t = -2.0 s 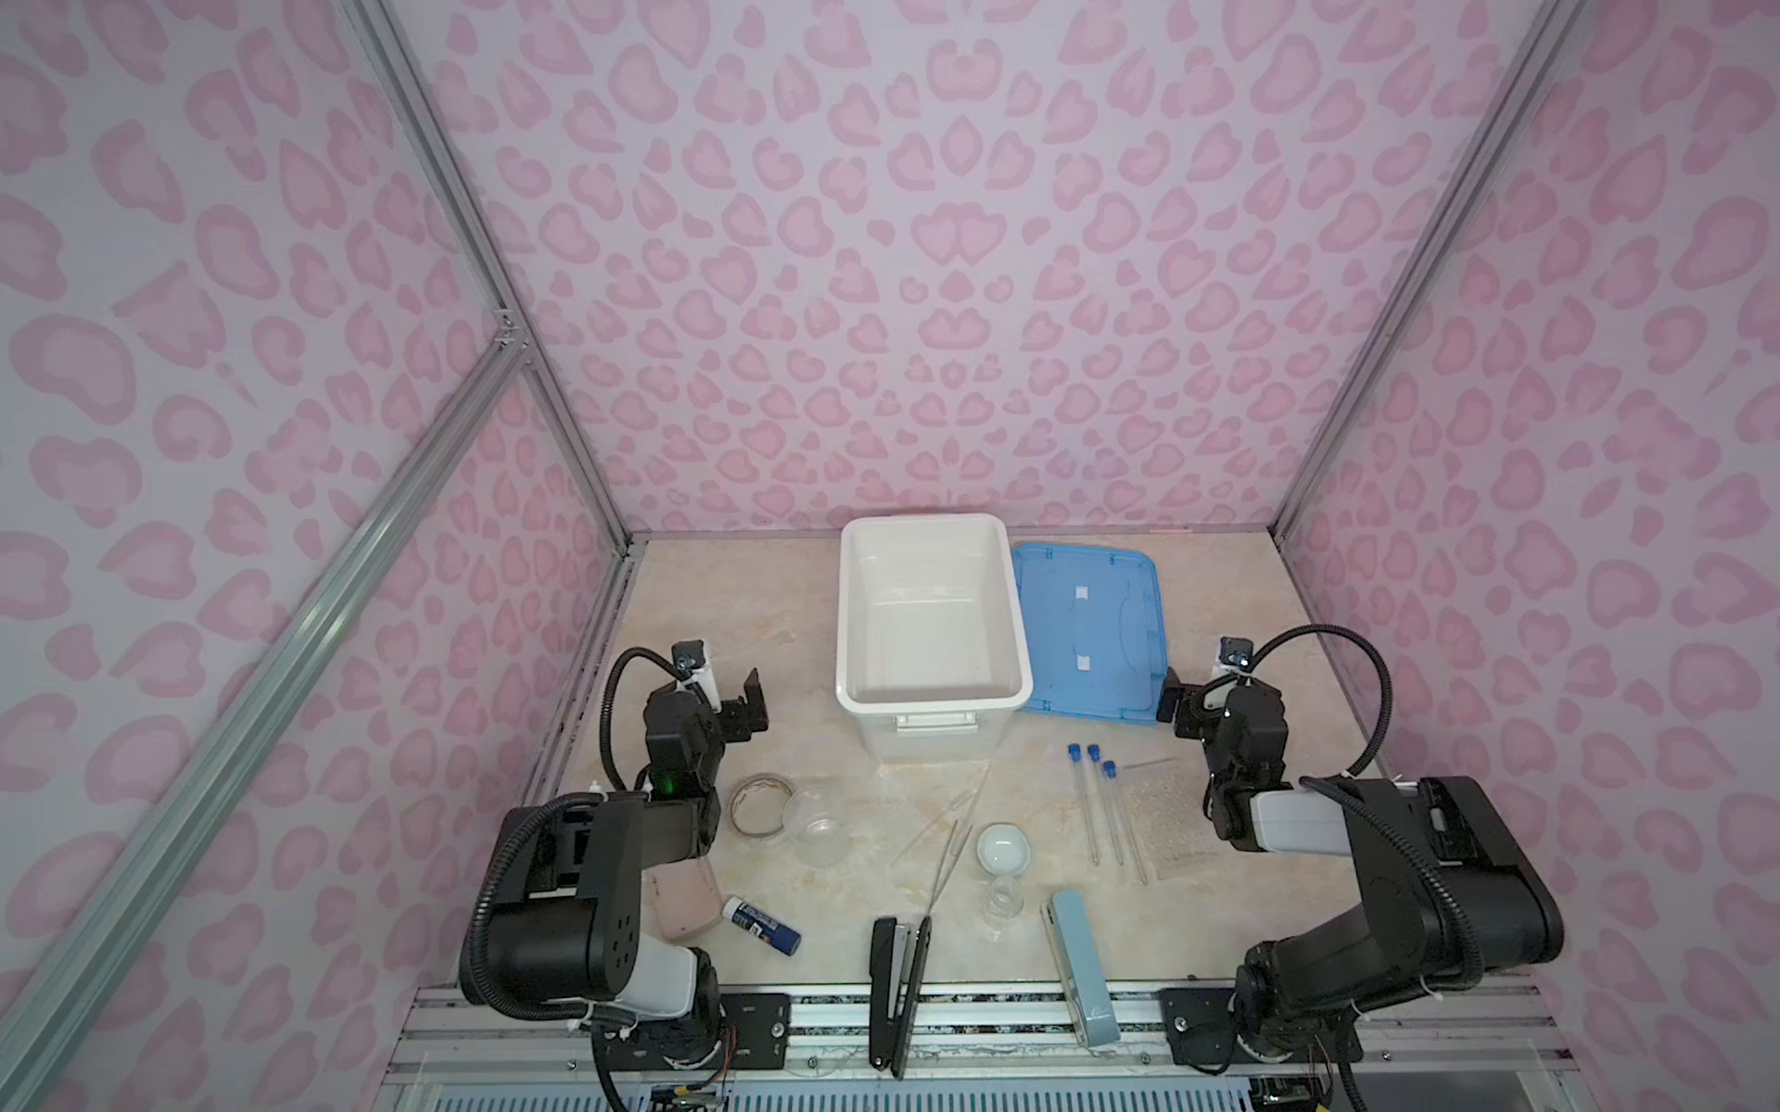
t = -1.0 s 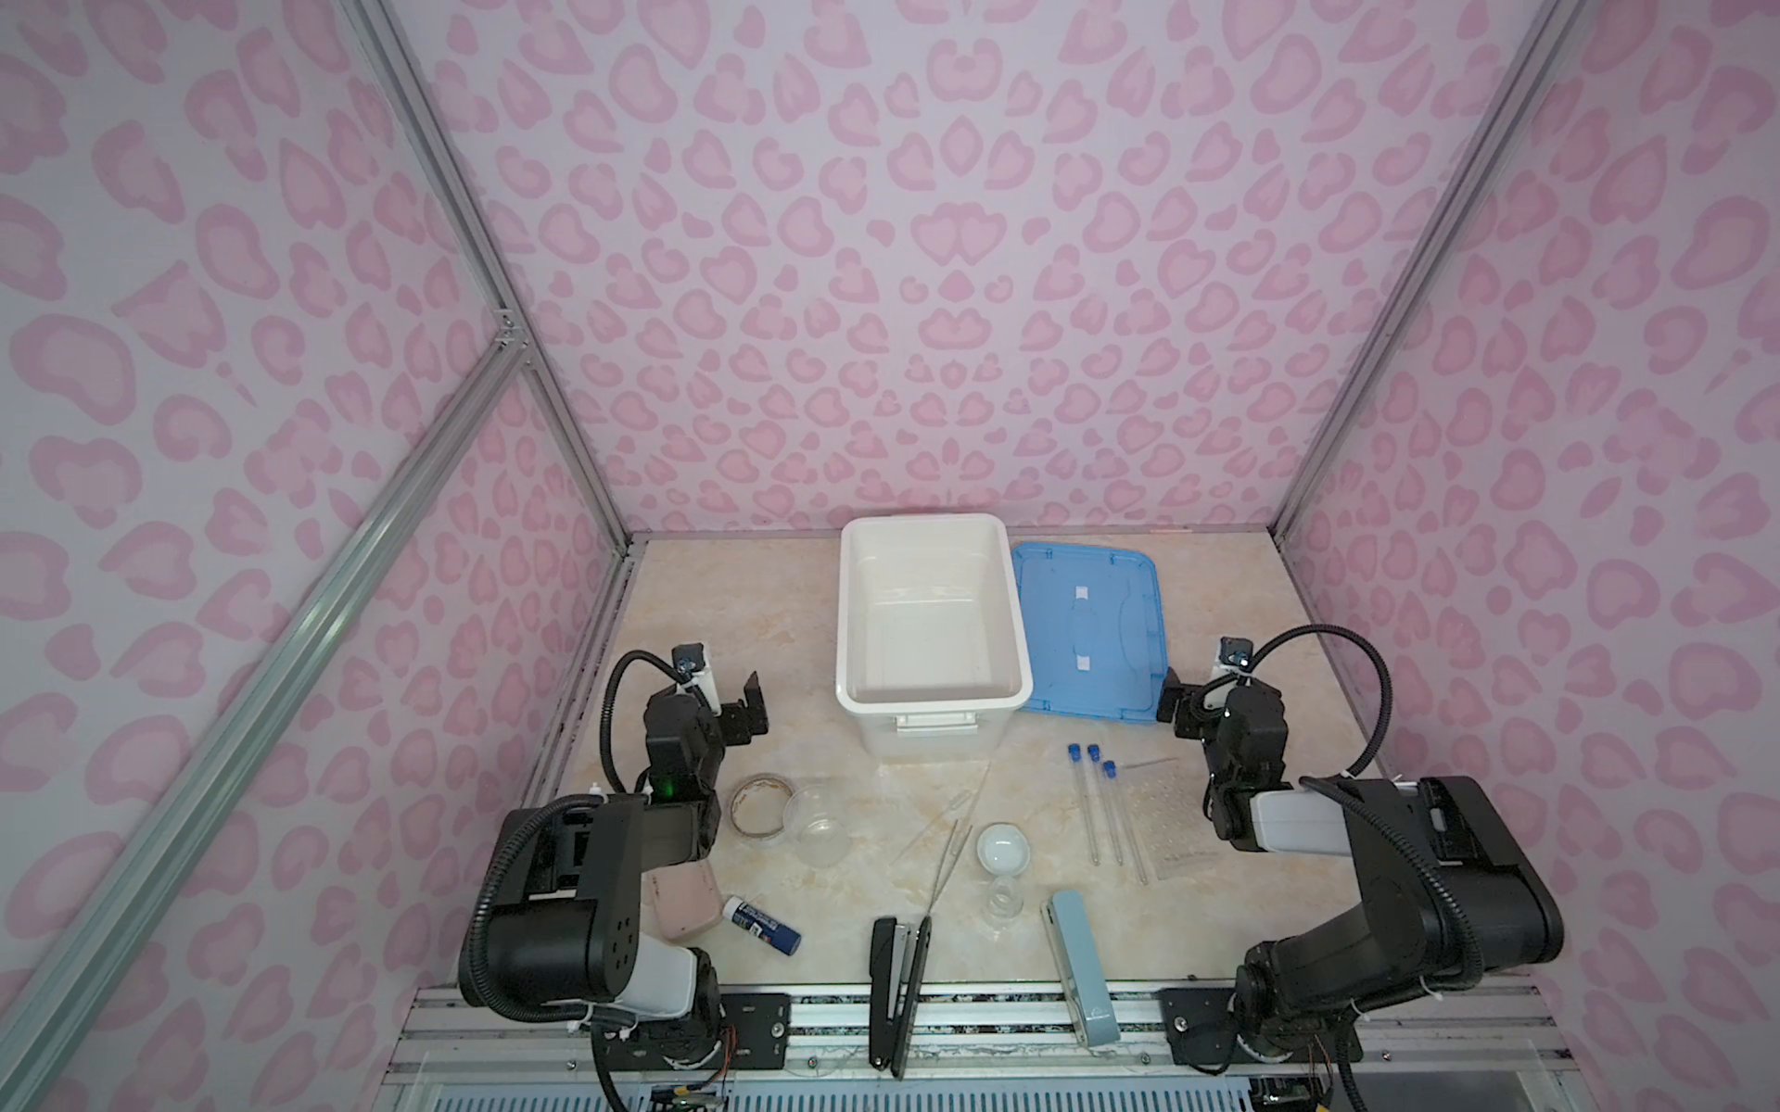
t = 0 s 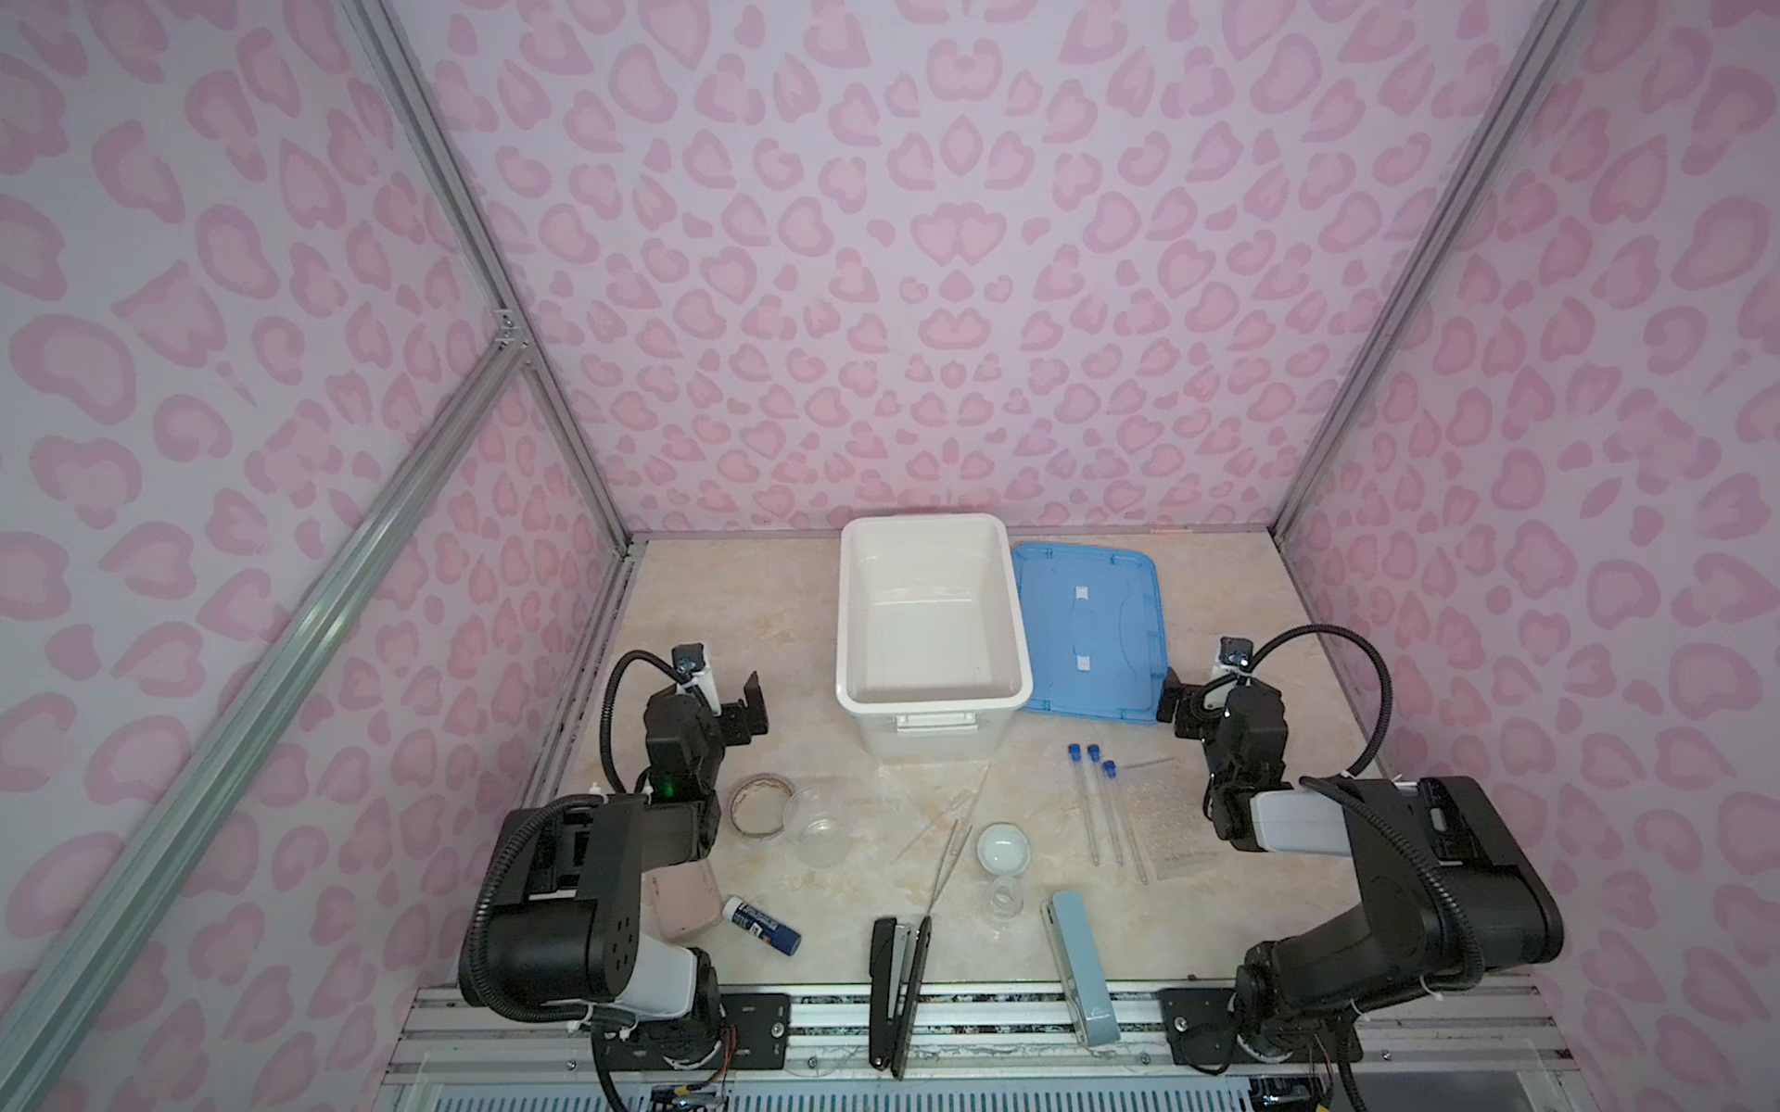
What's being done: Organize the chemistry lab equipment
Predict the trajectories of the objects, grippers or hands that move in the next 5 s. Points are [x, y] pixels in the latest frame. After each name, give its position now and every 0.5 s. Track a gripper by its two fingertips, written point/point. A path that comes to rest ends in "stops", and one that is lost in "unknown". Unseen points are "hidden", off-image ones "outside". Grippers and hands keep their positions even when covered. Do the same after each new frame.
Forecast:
robot's left gripper: [688, 682]/[755, 677] [688, 683]/[755, 678] [660, 638]/[724, 613] [836, 624]/[900, 616] [1000, 718]/[1059, 731] [1074, 761]/[1121, 777] [1070, 791]/[1105, 805] [1066, 801]/[1095, 814] [1054, 807]/[1072, 816] [1058, 811]/[1067, 815] [1071, 786]/[1081, 791]
robot's right gripper: [1172, 672]/[1244, 679] [1173, 671]/[1245, 679] [1199, 609]/[1276, 623] [1182, 637]/[1252, 650] [1171, 669]/[1234, 685] [1170, 690]/[1229, 705] [1172, 695]/[1230, 711] [1172, 705]/[1228, 724] [1173, 706]/[1228, 724] [1171, 709]/[1225, 728] [1157, 701]/[1202, 720]

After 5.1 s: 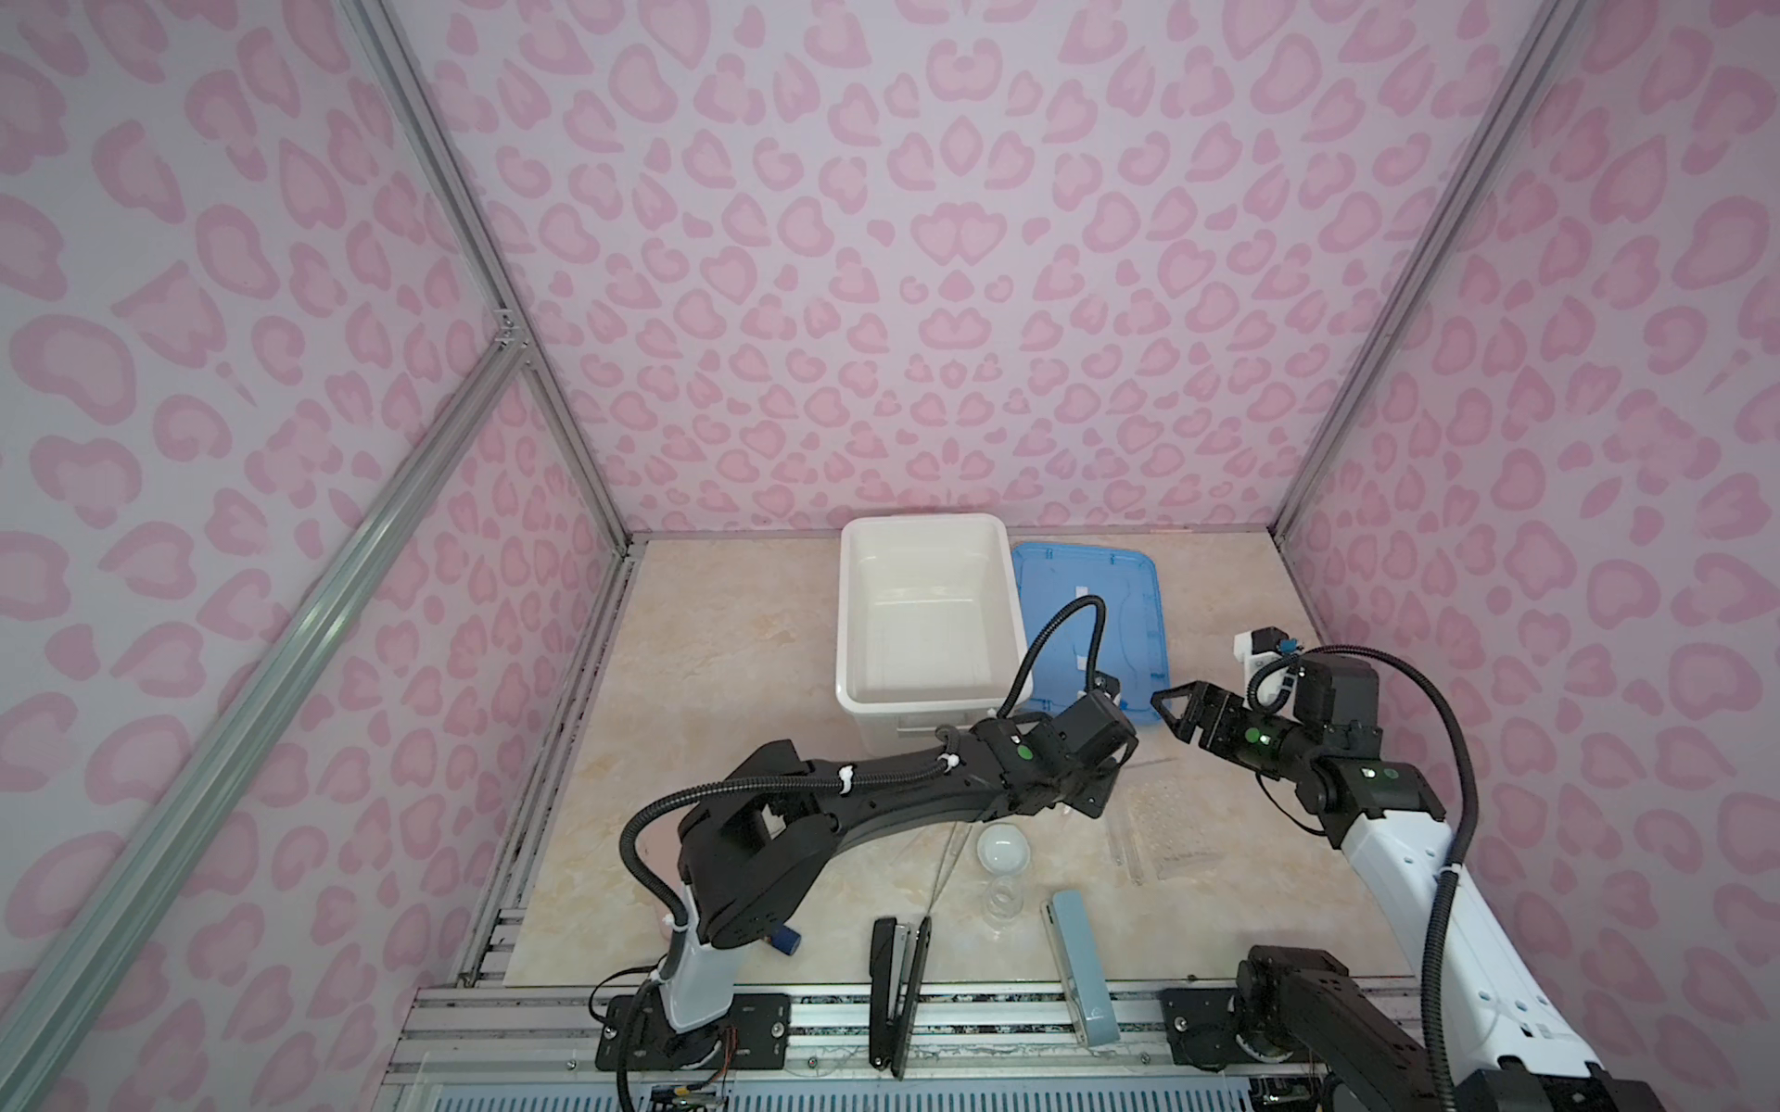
blue-capped test tube: [1093, 767] [1104, 741] [1107, 739] [1119, 742] [1178, 752] [1207, 758] [1217, 761] [1219, 763] [1208, 771] [1196, 776] [1184, 775]
robot's left gripper: [1086, 768]/[1095, 772] [1098, 766]/[1106, 772] [1098, 763]/[1107, 769] [1095, 763]/[1104, 770] [1089, 728]/[1160, 766] [1098, 748]/[1173, 767] [1102, 761]/[1175, 780] [1102, 758]/[1175, 776] [1098, 757]/[1170, 772] [1089, 763]/[1145, 772] [1101, 781]/[1144, 786]
robot's right gripper: [1153, 698]/[1196, 717] [1126, 697]/[1152, 711] [1121, 705]/[1131, 710] [1119, 706]/[1123, 709] [1158, 703]/[1164, 704] [1206, 715]/[1215, 716] [1216, 717]/[1226, 719] [1210, 717]/[1220, 718] [1199, 727]/[1209, 729] [1194, 728]/[1205, 729] [1192, 741]/[1202, 743]

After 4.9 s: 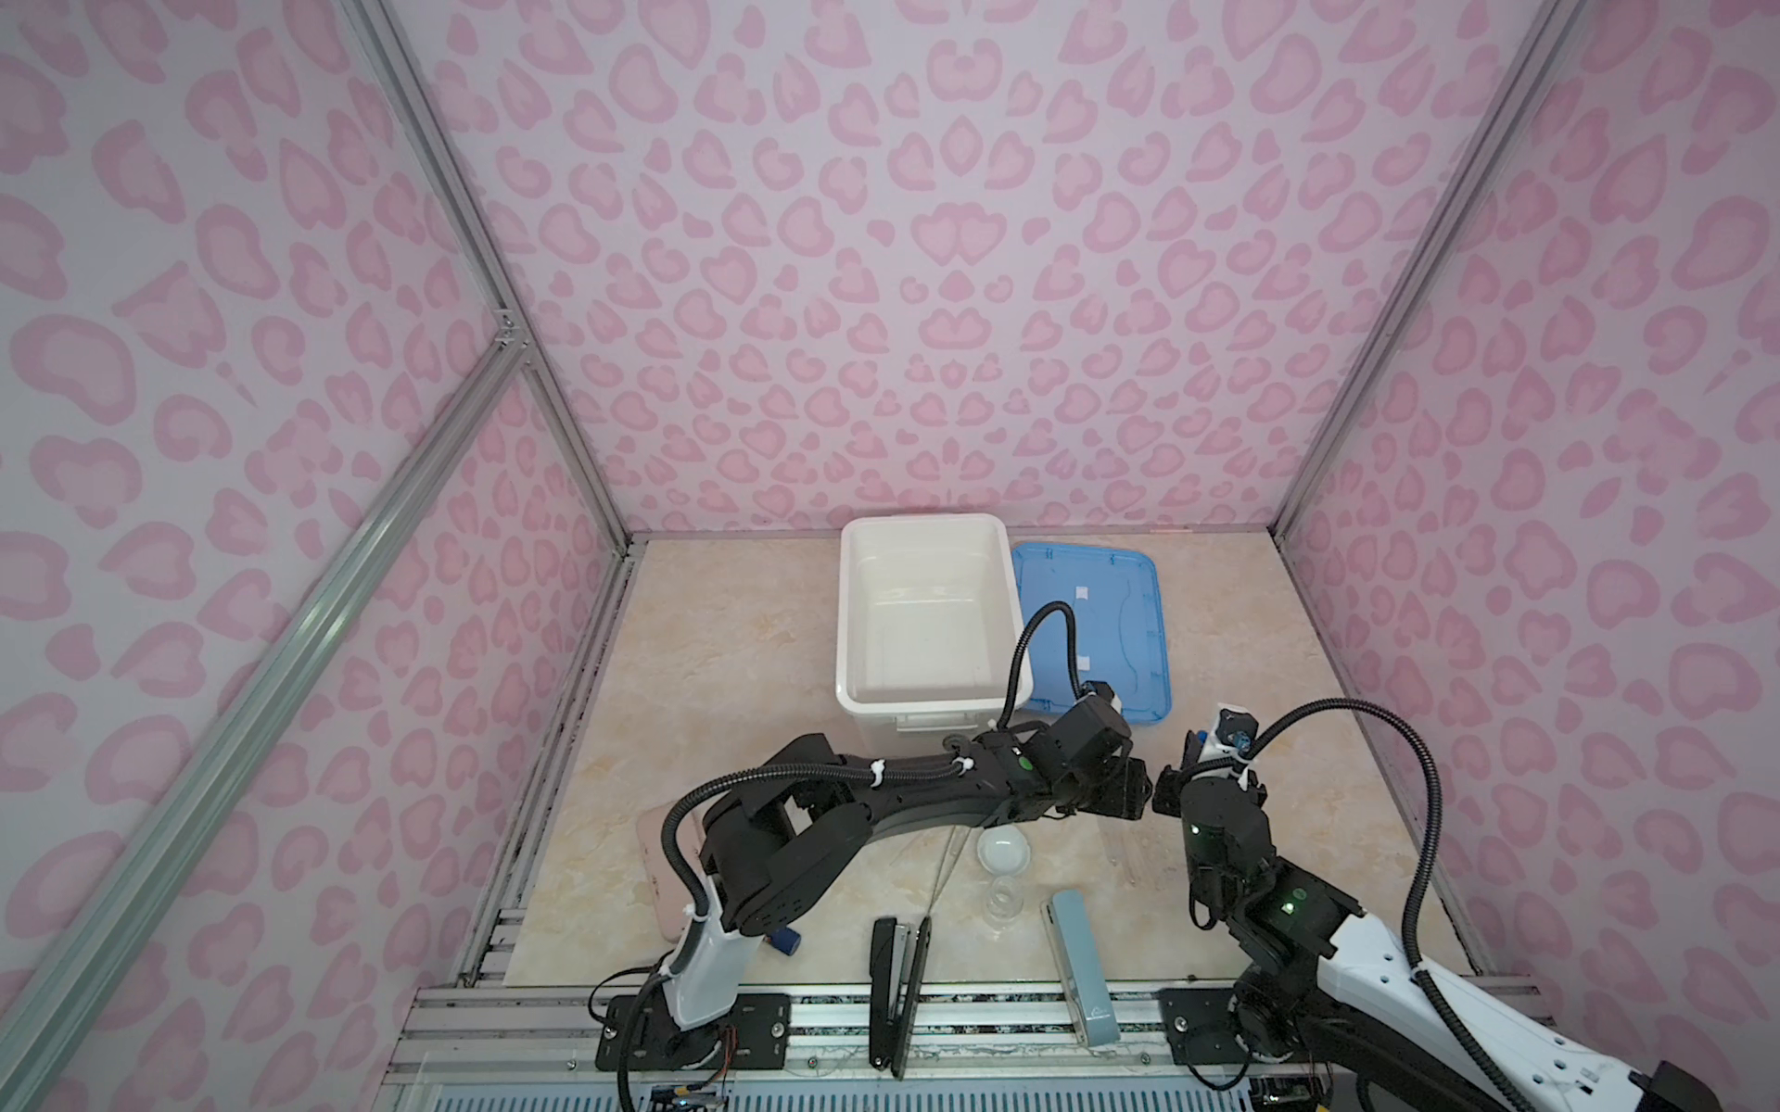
robot's left gripper: [1103, 781]/[1151, 788] [1097, 793]/[1139, 796] [1095, 790]/[1138, 793] [1077, 761]/[1127, 769] [1056, 751]/[1100, 763] [1058, 784]/[1096, 795] [1069, 807]/[1104, 819] [1075, 805]/[1110, 817] [1070, 802]/[1094, 811] [1055, 814]/[1072, 820] [1059, 809]/[1076, 817]
robot's right gripper: [1191, 736]/[1201, 738] [1191, 735]/[1201, 738] [1182, 736]/[1226, 749] [1224, 719]/[1300, 754] [1237, 681]/[1310, 714] [1199, 724]/[1265, 749] [1180, 761]/[1245, 786] stops

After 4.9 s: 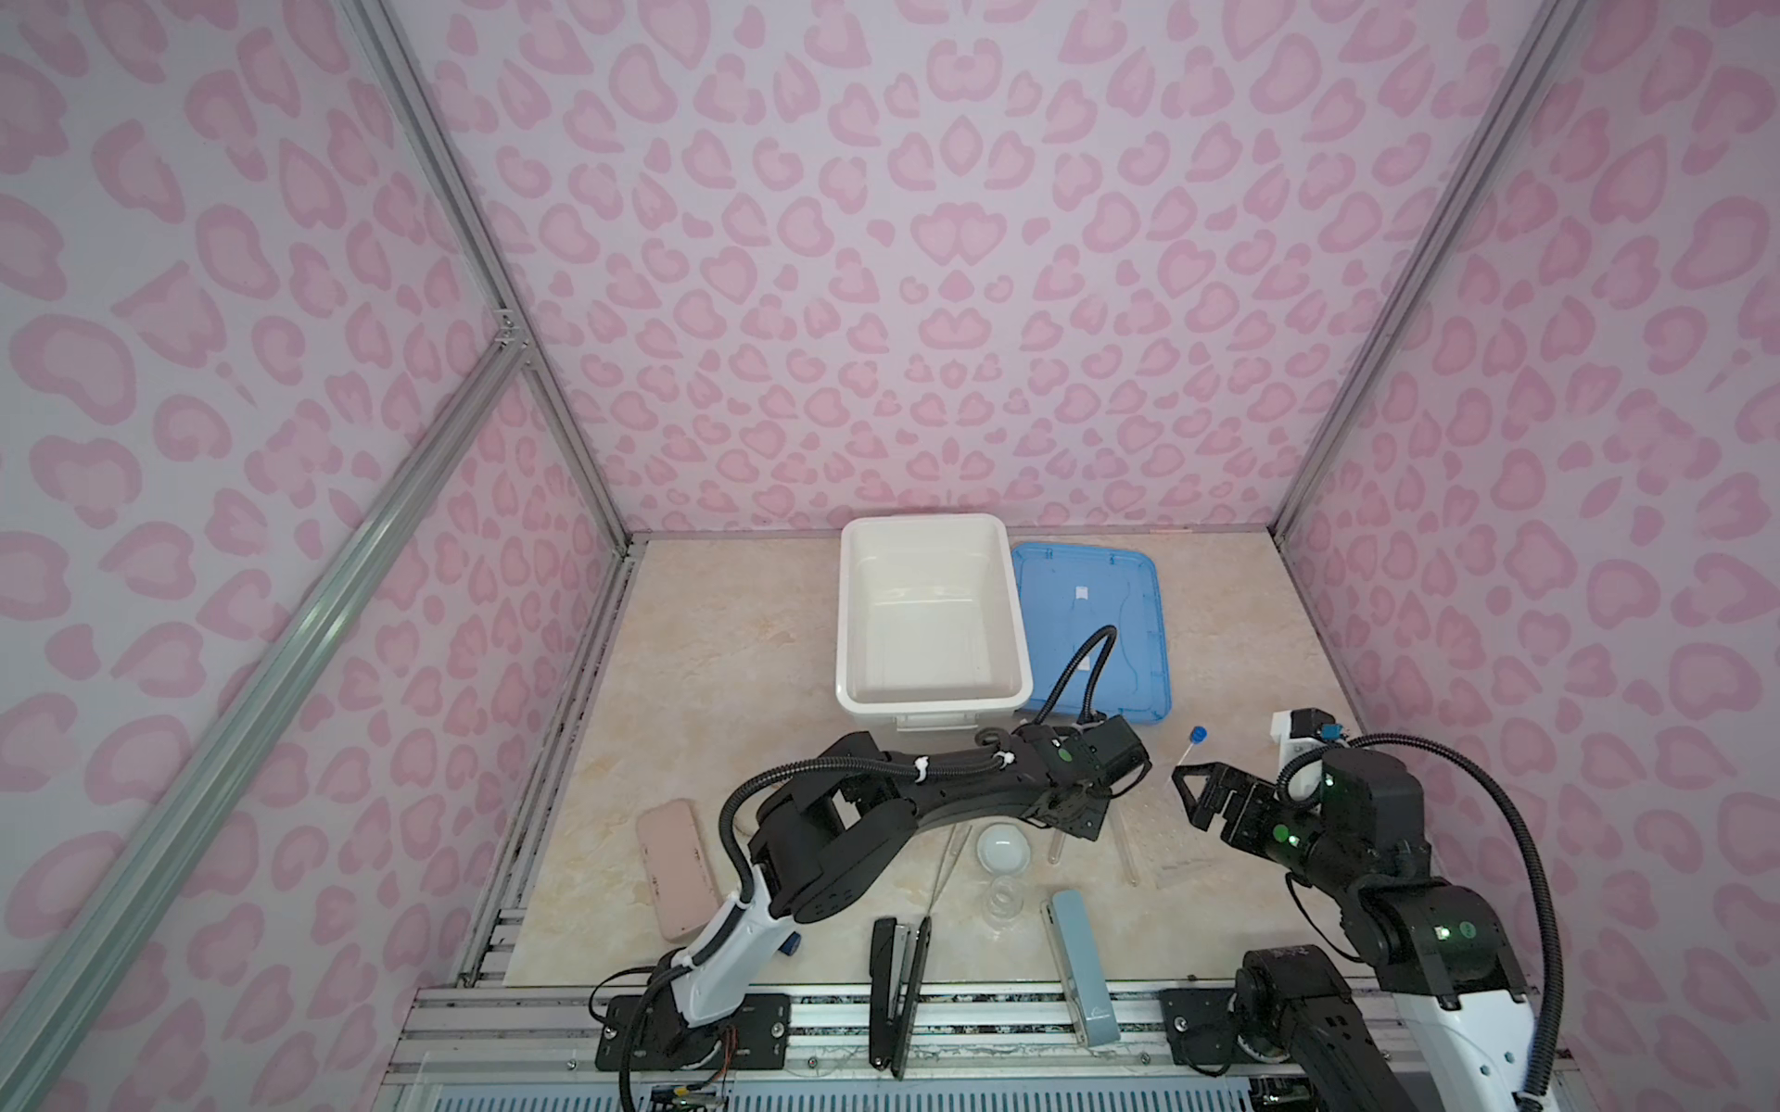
blue-capped test tube: [1074, 803] [1071, 801] [1076, 761] [1087, 737] [1090, 734] [1093, 734] [1141, 749] [1219, 780] [1259, 803] [1251, 806] [1230, 798]
robot's left gripper: [1058, 809]/[1075, 816] [1055, 808]/[1066, 813] [1073, 767]/[1084, 772] [1079, 754]/[1090, 761] [1087, 757]/[1096, 765] [1092, 757]/[1102, 765] [1068, 735]/[1132, 786] [1075, 736]/[1148, 769] [1089, 764]/[1156, 791] [1095, 793]/[1156, 817] [1097, 801]/[1154, 821]
robot's right gripper: [1176, 772]/[1239, 797] [1176, 765]/[1240, 792] [1179, 737]/[1239, 761] [1142, 693]/[1179, 707] [1109, 700]/[1130, 707] [1109, 706]/[1117, 709] [1126, 706]/[1132, 708] [1232, 729]/[1243, 731] [1272, 761]/[1283, 766] [1252, 763]/[1263, 767] [1232, 756]/[1243, 759]

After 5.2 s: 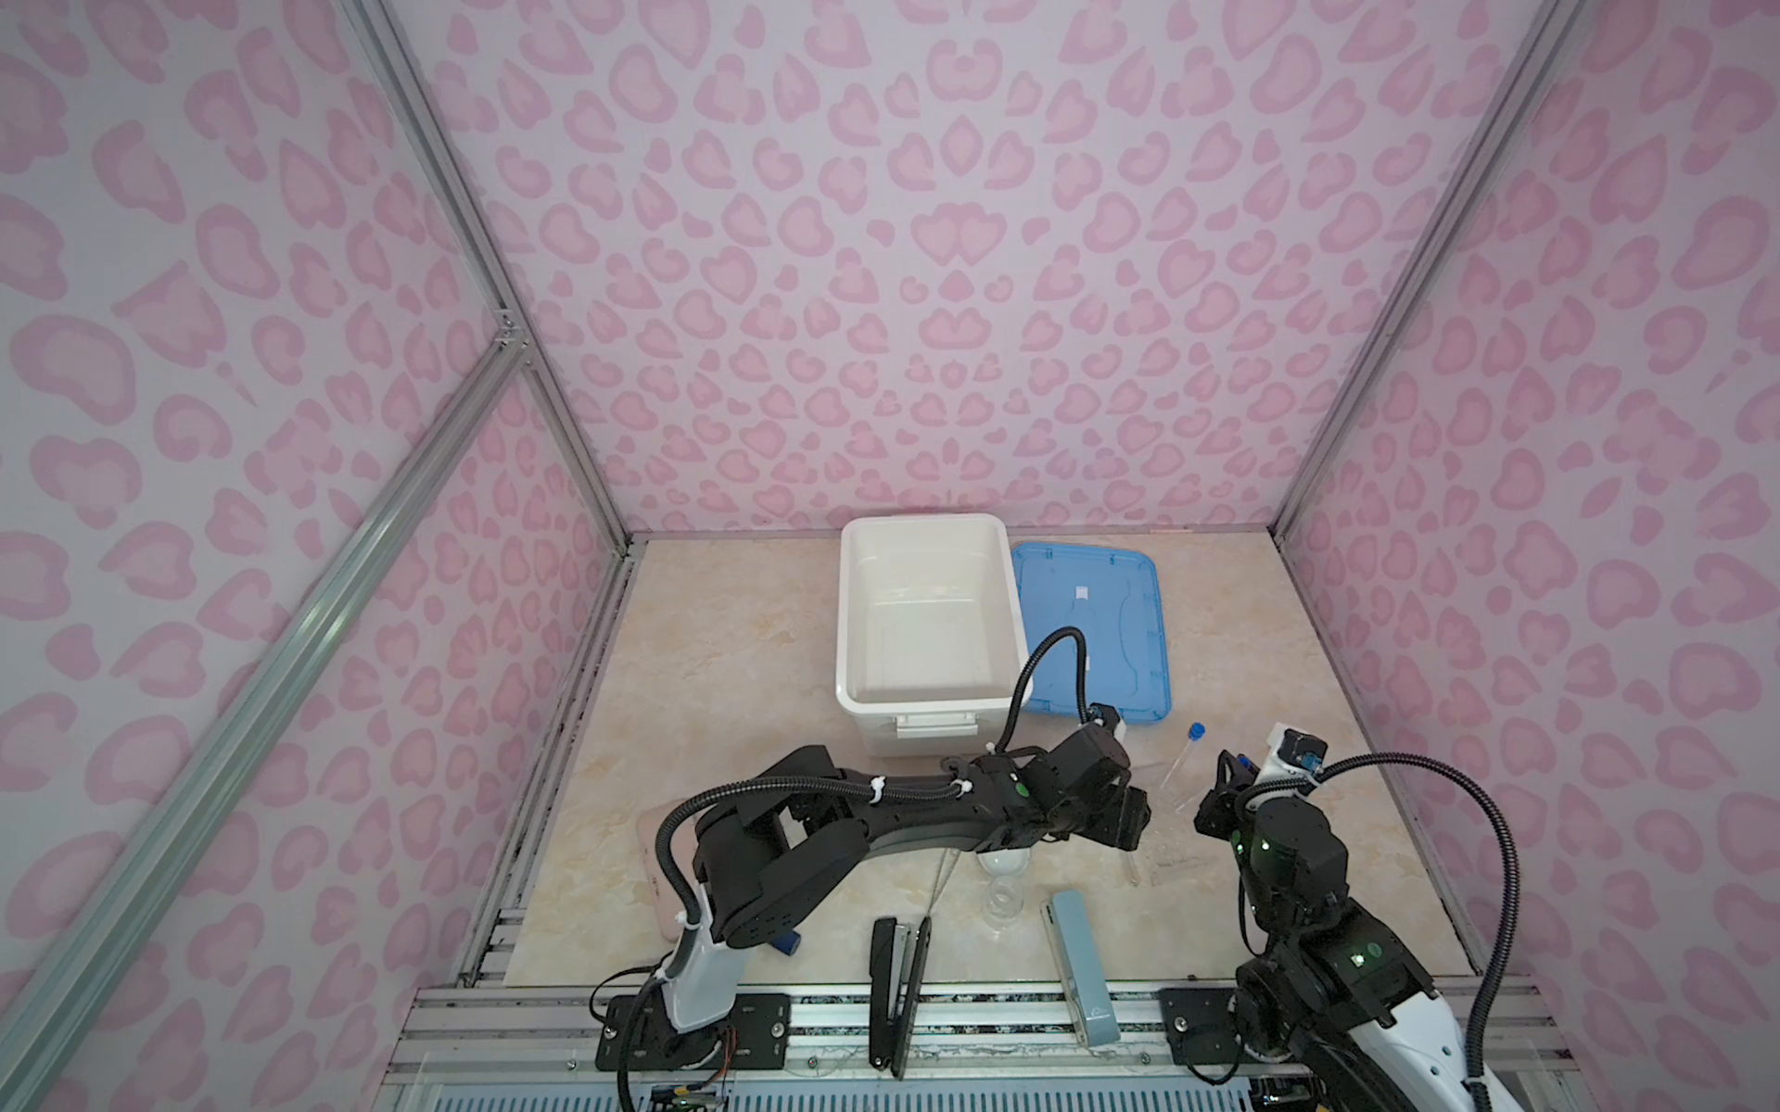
blue-capped test tube: [1221, 795] [1196, 787] [1184, 782] stops
robot's left gripper: [1096, 801]/[1150, 818] [1092, 802]/[1141, 814] [1097, 793]/[1147, 805] [1095, 788]/[1145, 800] [1088, 790]/[1134, 808] [1059, 808]/[1129, 834] [1047, 818]/[1108, 841] [1054, 813]/[1106, 833] [1063, 814]/[1115, 833] [1074, 808]/[1126, 826] [1068, 801]/[1111, 817]
robot's right gripper: [1222, 756]/[1233, 759] [1199, 748]/[1211, 750] [1184, 734]/[1196, 736] [1172, 729]/[1221, 740] [1181, 697]/[1261, 718] [1166, 723]/[1242, 736] [1135, 748]/[1203, 753] [1137, 754]/[1206, 759] [1146, 754]/[1217, 761] stops

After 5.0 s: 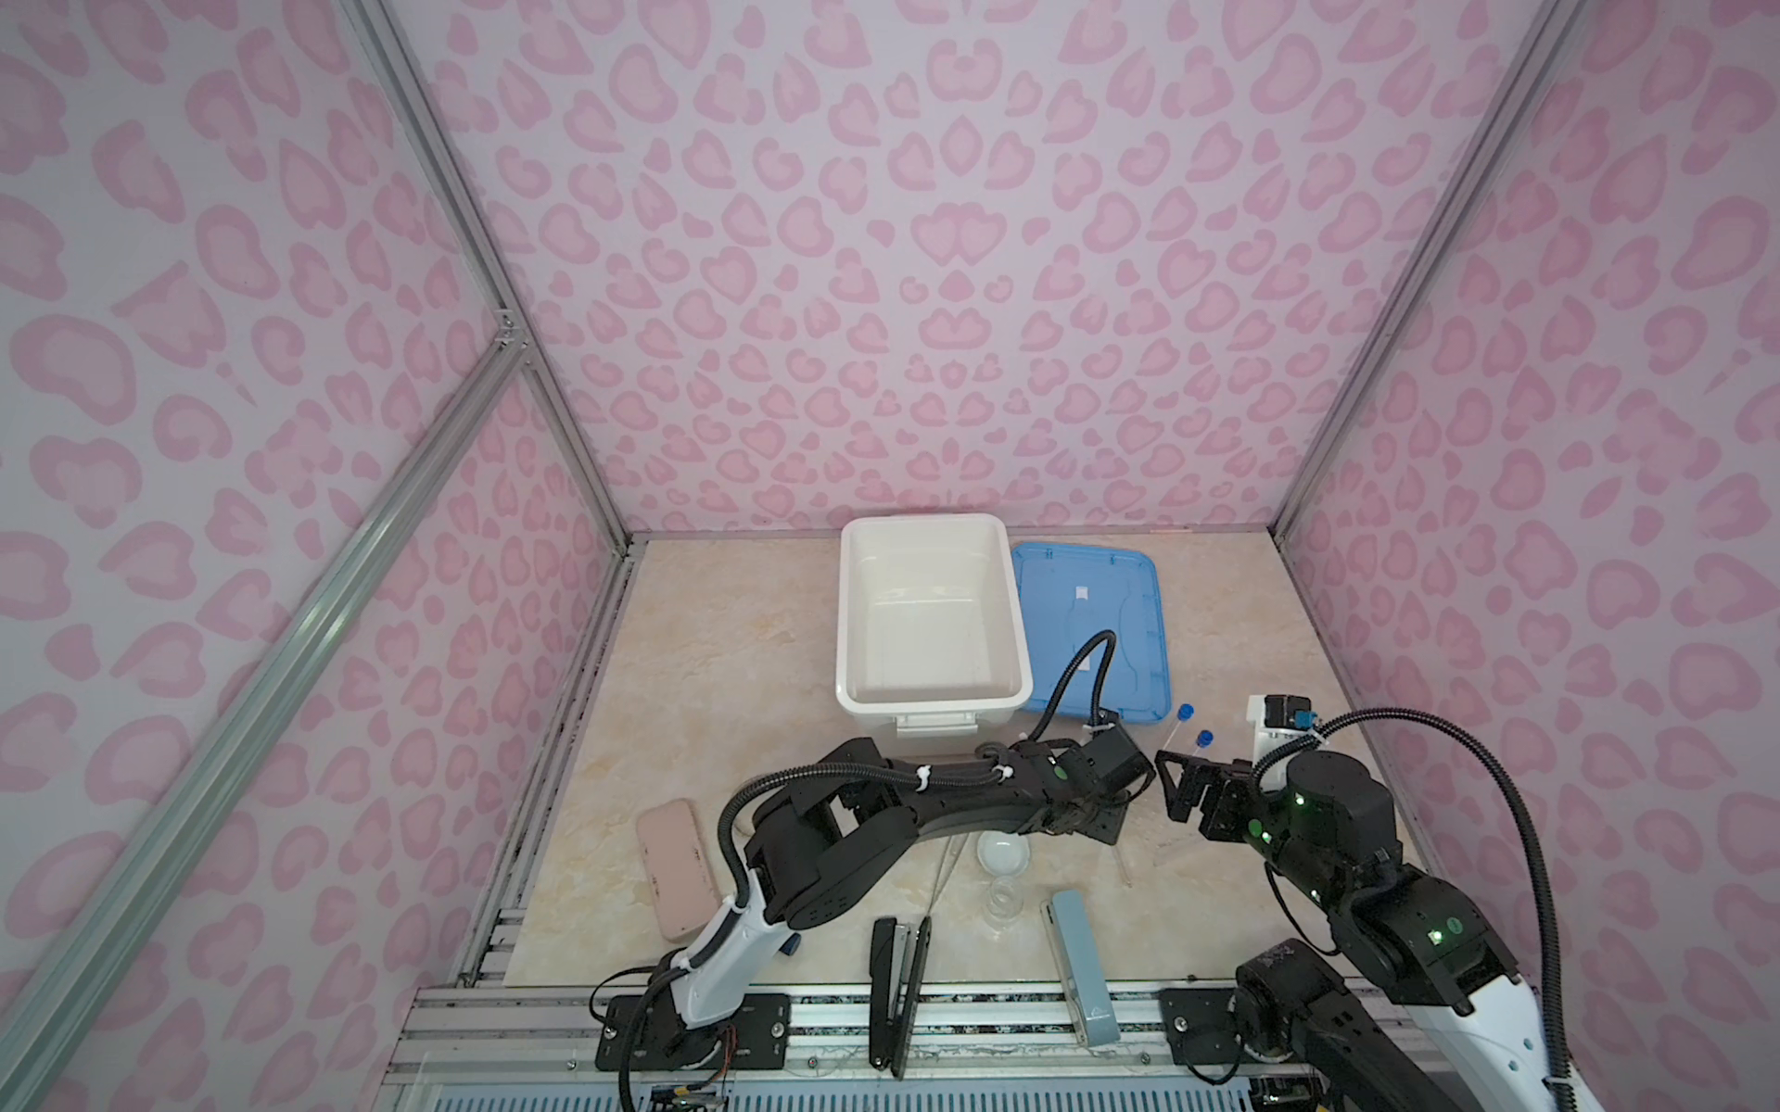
blue-capped test tube: [1112, 826] [1085, 826] [1065, 820] [1065, 820] [1065, 819] [1064, 801] [1071, 766] [1077, 740] stops
robot's left gripper: [1068, 801]/[1111, 817] [1052, 813]/[1082, 824] [1068, 804]/[1084, 810] [1050, 818]/[1070, 826] [1051, 828]/[1067, 836] [1048, 823]/[1057, 828] [1060, 778]/[1070, 783] [1066, 771]/[1075, 777] [1072, 772]/[1081, 779] [1078, 774]/[1087, 781] [1069, 762]/[1111, 794]
robot's right gripper: [1158, 755]/[1230, 764] [1157, 756]/[1228, 765] [1158, 755]/[1230, 764] [1157, 756]/[1229, 765] [1155, 757]/[1227, 766] [1155, 756]/[1226, 766] [1154, 718]/[1213, 733] [1097, 706]/[1136, 719] [1090, 706]/[1109, 713] [1099, 709]/[1105, 712] [1106, 709]/[1113, 711]

